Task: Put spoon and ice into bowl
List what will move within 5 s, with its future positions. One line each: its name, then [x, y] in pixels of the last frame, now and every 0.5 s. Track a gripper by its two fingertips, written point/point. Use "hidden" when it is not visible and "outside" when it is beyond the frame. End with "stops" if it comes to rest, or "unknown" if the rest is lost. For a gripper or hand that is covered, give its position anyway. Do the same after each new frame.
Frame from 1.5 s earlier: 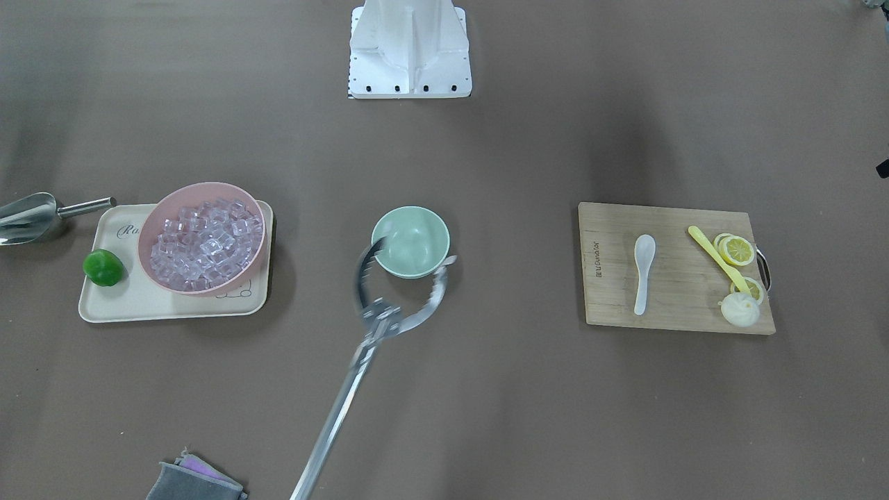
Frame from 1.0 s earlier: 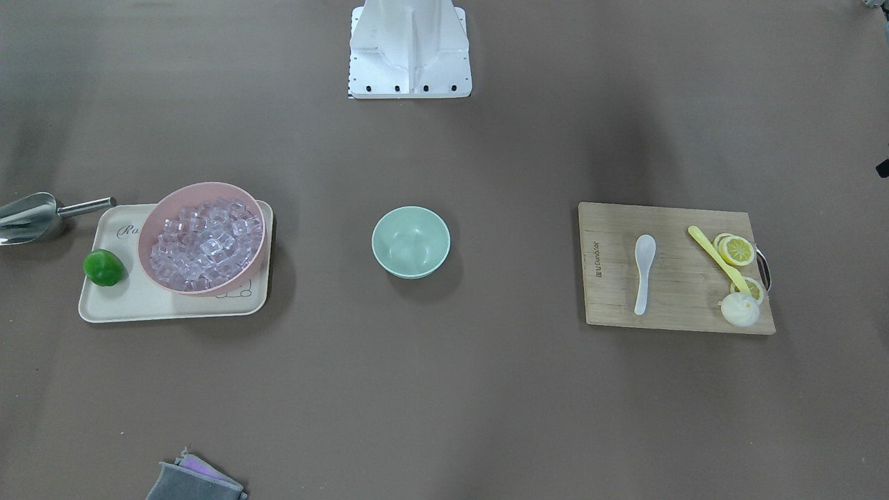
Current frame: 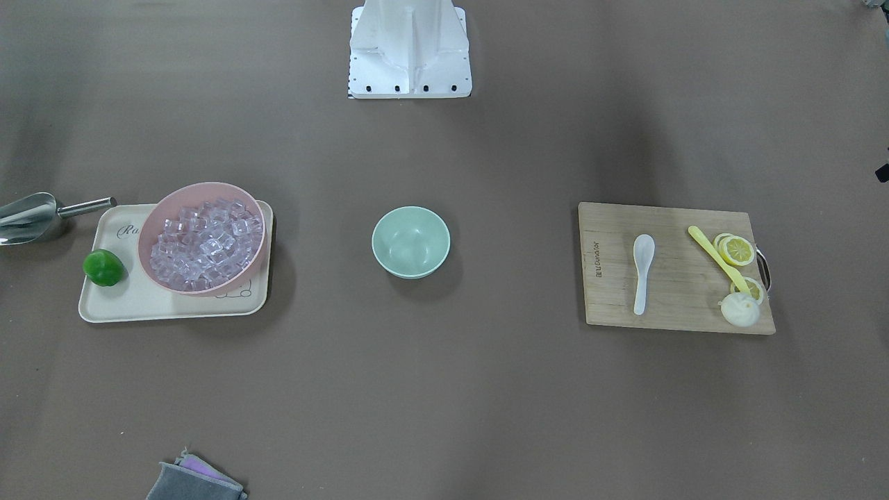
white ceramic spoon: [643, 271] [643, 271] [643, 271] [643, 271] [643, 271] [643, 271] [643, 271] [611, 268] [532, 258] [463, 250] [412, 247]
robot's left gripper: outside/[880, 179] outside/[878, 182] outside/[850, 195] [831, 245]/[782, 233] [729, 272]/[685, 256] [680, 291]/[642, 276] [658, 293]/[628, 281] [632, 288]/[624, 285] [537, 278]/[528, 276] [459, 265]/[450, 263] [412, 261]/[403, 258]
robot's right gripper: outside outside outside [30, 168]/outside [127, 189]/[73, 208] [177, 194]/[126, 215] [194, 197]/[146, 218] [203, 198]/[155, 219] [212, 211]/[166, 230] [214, 223]/[169, 239] [221, 223]/[180, 236]

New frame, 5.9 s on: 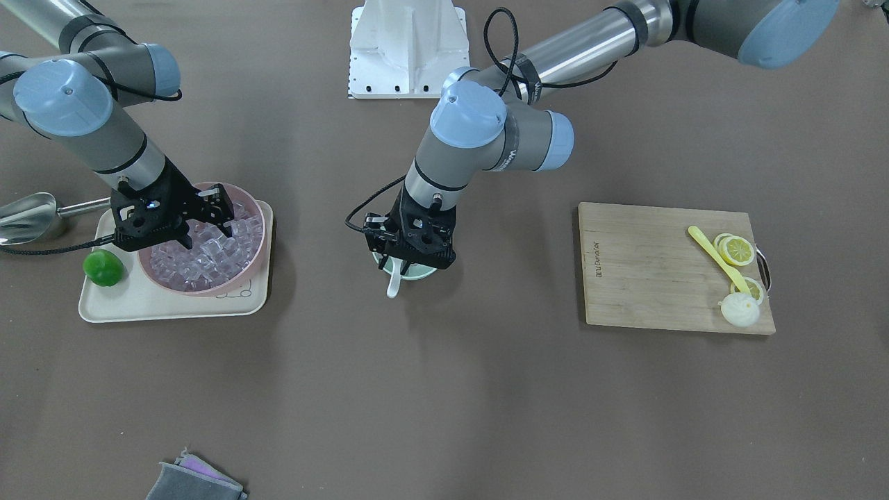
clear ice cube: [211, 247] [211, 247] [211, 247] [210, 249] [207, 240] [263, 233] [347, 230] [399, 233] [421, 235] stops
robot's left gripper: [397, 272]/[384, 268] [421, 273]/[370, 260] [427, 277]/[376, 264] [434, 280]/[384, 268] [438, 283]/[386, 271] [521, 278]/[470, 264] [681, 271]/[631, 252] [730, 267]/[681, 249] [794, 272]/[743, 253] [871, 251]/[818, 232] outside/[863, 226]
robot's right gripper: [229, 237]/[193, 247] [227, 242]/[193, 251] [226, 248]/[201, 255] [221, 251]/[202, 256] [217, 241]/[200, 246] [244, 228]/[227, 233] [369, 230]/[353, 234] [418, 233]/[388, 239] [293, 240]/[238, 253] [49, 235]/outside outside

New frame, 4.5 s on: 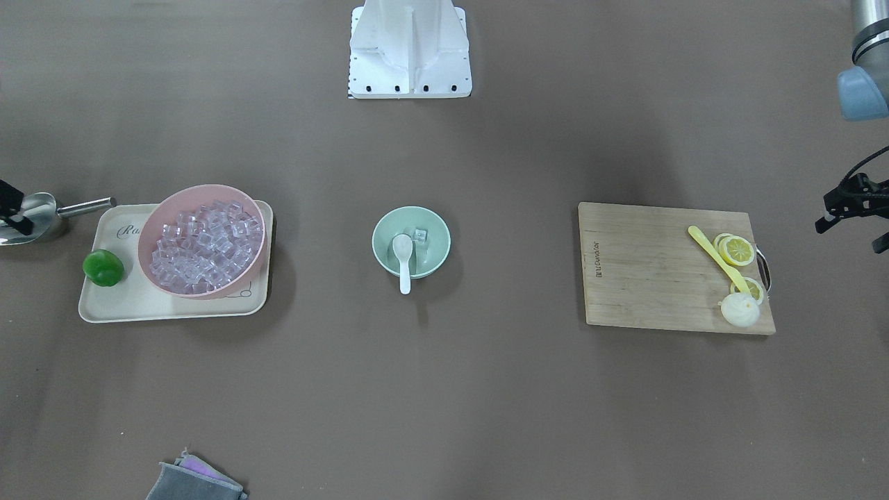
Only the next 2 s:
robot's left gripper: [873, 250]/[820, 231] outside/[867, 226] outside/[885, 226] outside/[885, 220] outside/[884, 219]
robot's right gripper: [38, 233]/outside outside outside stops

